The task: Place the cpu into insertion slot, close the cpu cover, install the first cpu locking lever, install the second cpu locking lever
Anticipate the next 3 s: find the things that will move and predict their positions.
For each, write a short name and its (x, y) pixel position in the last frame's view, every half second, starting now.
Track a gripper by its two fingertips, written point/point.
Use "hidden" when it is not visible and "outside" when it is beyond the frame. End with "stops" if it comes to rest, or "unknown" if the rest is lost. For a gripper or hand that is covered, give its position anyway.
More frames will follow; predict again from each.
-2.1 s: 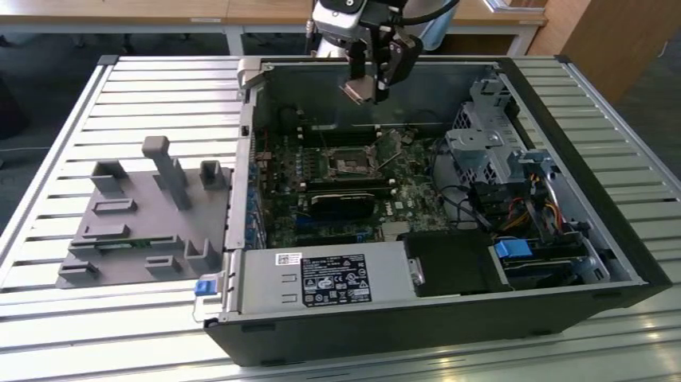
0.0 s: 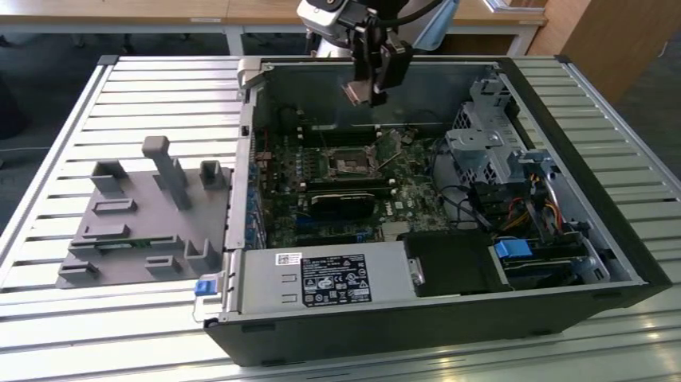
gripper: (374, 116)/(361, 95) (374, 117)/(362, 96) (373, 118)/(363, 97) (370, 120)/(361, 99) (368, 123)/(359, 101) (366, 125)/(359, 104) (365, 128)/(359, 106)

